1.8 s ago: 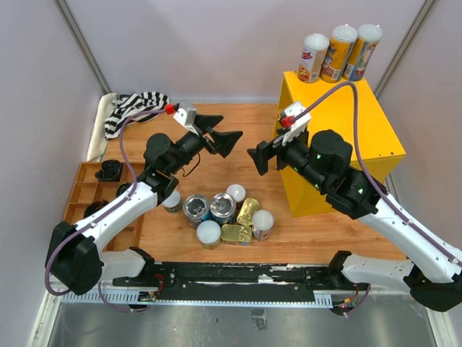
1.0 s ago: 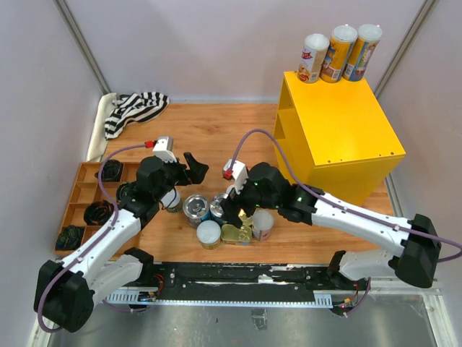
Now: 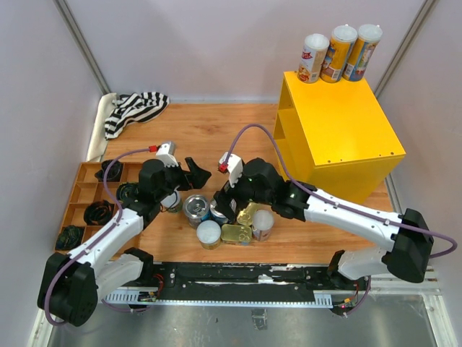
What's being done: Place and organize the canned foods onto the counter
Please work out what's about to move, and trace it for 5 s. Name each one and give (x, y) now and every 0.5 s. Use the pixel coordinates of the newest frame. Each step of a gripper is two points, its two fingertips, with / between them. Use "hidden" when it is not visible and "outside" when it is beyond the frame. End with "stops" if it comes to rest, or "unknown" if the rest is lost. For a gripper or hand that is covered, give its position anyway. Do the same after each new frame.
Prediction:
dark blue can with silver pull-tab lid: (223, 210) hidden hidden hidden hidden hidden hidden hidden hidden hidden (260, 129)
blue can with silver pull-tab lid: (196, 210) (196, 210) (195, 211) (189, 212) stops
robot's left gripper: (191, 174)/(210, 173) (192, 174)/(211, 173) (193, 174)/(211, 174) (193, 174)/(211, 174) (190, 176)/(209, 175) (186, 175)/(205, 171) (184, 175)/(203, 170) (183, 172)/(201, 166) stops
robot's right gripper: (216, 208)/(231, 186) (217, 216)/(231, 195) (217, 217)/(230, 200) (209, 215)/(222, 199) (205, 218)/(221, 199) (206, 219)/(221, 200) (204, 218)/(220, 199) (202, 215)/(219, 197) (204, 213)/(218, 196) (205, 194)/(220, 174) (241, 132)/(266, 112)

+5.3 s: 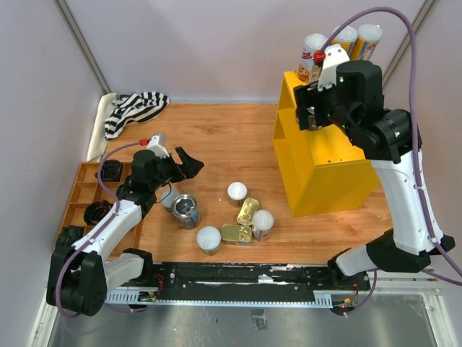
dark blue can with silver pull-tab lid: (316, 112) (350, 106) (353, 100) (356, 95) (359, 89) (363, 84) (365, 80) stops
robot's left gripper: (185, 167)/(202, 163) (185, 165)/(203, 161) (185, 165)/(203, 161) (186, 166)/(204, 161) (188, 166)/(206, 162) (189, 167)/(207, 162) (190, 167)/(209, 162) (192, 167)/(210, 163) (189, 169)/(209, 166) (173, 173)/(195, 167) (168, 178)/(189, 170)
robot's right gripper: (299, 111)/(330, 100) (337, 103)/(369, 102) (333, 101)/(367, 102) (338, 101)/(367, 103) (346, 92)/(375, 96) (352, 87)/(381, 91) (352, 82)/(381, 87) (349, 82)/(382, 86) (361, 91)/(397, 98) (281, 108)/(313, 98) (232, 169)/(256, 150)

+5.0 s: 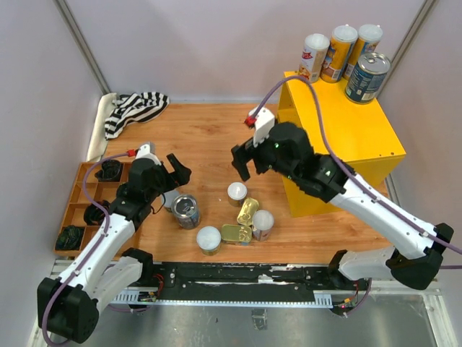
small yellow can with white lid: (237, 194) hidden hidden (237, 194) hidden hidden hidden (287, 123) hidden (341, 118) (340, 116)
robot's left gripper: (168, 178)/(189, 170) (172, 183)/(192, 175) (174, 182)/(193, 173) (175, 182)/(194, 173) (176, 183)/(195, 174) (176, 182)/(195, 174) (177, 180)/(195, 172) (179, 179)/(198, 172) (185, 180)/(203, 174) (187, 179)/(205, 174) (188, 179)/(207, 173)
robot's right gripper: (234, 161)/(258, 143) (205, 210)/(221, 188) (200, 216)/(216, 194) (229, 199)/(247, 187) (231, 203)/(246, 193) (231, 202)/(245, 192) (223, 162)/(238, 149) (273, 124)/(295, 111) (328, 123)/(353, 118) (327, 120)/(360, 117) (325, 128)/(352, 127)

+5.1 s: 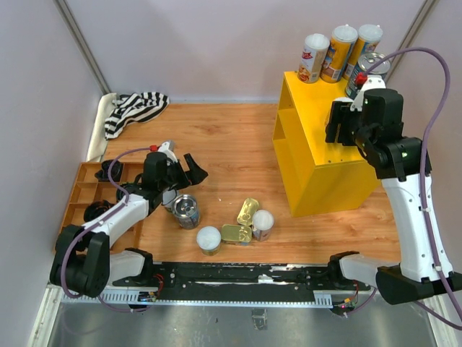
small yellow can with white lid: (339, 116) (335, 101) (334, 94) (335, 89) stops
tall white and red can with white lid: (262, 225) (262, 225) (262, 225) (262, 225) (262, 225) (262, 225) (262, 225) (262, 225) (262, 225) (265, 222) (276, 185)
robot's left gripper: (188, 178)/(207, 173) (189, 179)/(208, 174) (190, 179)/(209, 173) (190, 179)/(209, 173) (190, 179)/(209, 173) (195, 177)/(215, 174) (236, 178)/(252, 198) (255, 207)/(264, 231) (260, 216)/(268, 238) (265, 215)/(271, 233) (277, 172)/(285, 192)
robot's right gripper: (328, 128)/(352, 129) (328, 116)/(343, 117) (328, 106)/(343, 107) (325, 103)/(340, 105) (329, 102)/(344, 104) (323, 105)/(347, 108) (330, 111)/(362, 114) (334, 115)/(366, 118) (334, 117)/(367, 119) (333, 118)/(366, 120) (330, 120)/(363, 121)

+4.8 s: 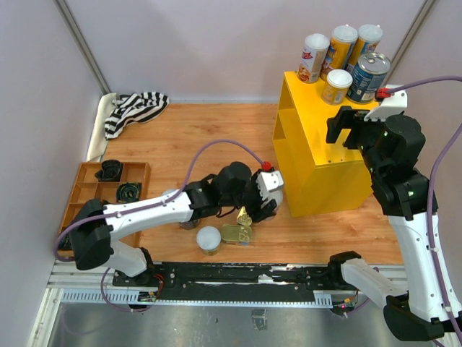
tall white and red can with white lid: (271, 202) (286, 152) (314, 125) (320, 116) (323, 112) (326, 108) (324, 103) (321, 95) (318, 87) (316, 81) (314, 77)
robot's left gripper: (269, 194)/(276, 213) (284, 141)/(294, 163) (313, 113)/(323, 135) (319, 107)/(329, 126) (324, 104)/(334, 123) (317, 95)/(332, 120) (277, 82)/(294, 105) (251, 98)/(271, 120) (244, 102)/(264, 122) (254, 99)/(268, 111) (260, 94)/(273, 104)
robot's right gripper: (330, 119)/(363, 120) (334, 123)/(368, 125) (345, 128)/(381, 132) (315, 140)/(346, 135) (313, 134)/(338, 128) (316, 131)/(335, 129) (315, 128)/(333, 126) (313, 118)/(325, 117) (311, 109)/(323, 109) (309, 100)/(318, 100) (306, 97)/(317, 97)

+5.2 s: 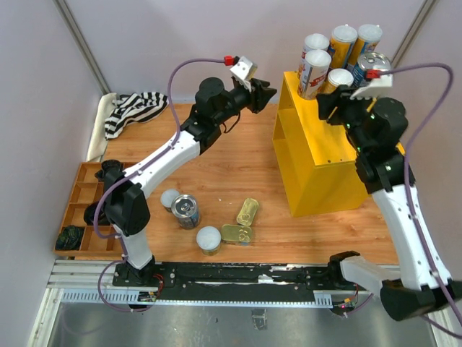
blue can with silver pull-tab lid: (186, 211) (186, 211) (186, 211) (186, 211) (186, 211) (186, 211) (187, 210) (193, 207) (194, 207) (196, 209) (197, 210)
robot's left gripper: (269, 84)/(276, 90) (288, 85)/(303, 100) (291, 82)/(306, 97) (261, 94)/(280, 111) (219, 137)/(241, 146) (170, 185)/(196, 177) (163, 204)/(188, 194) (181, 200)/(204, 191) (181, 200)/(204, 192) (177, 206)/(202, 200) (187, 201)/(211, 196)
robot's right gripper: (319, 94)/(333, 94) (330, 96)/(345, 96) (312, 99)/(341, 100) (314, 93)/(343, 95) (314, 95)/(341, 96) (303, 97)/(324, 102) (289, 95)/(301, 99) (289, 95)/(297, 98) (286, 94)/(293, 98) (286, 94)/(289, 98) (280, 96)/(281, 103)

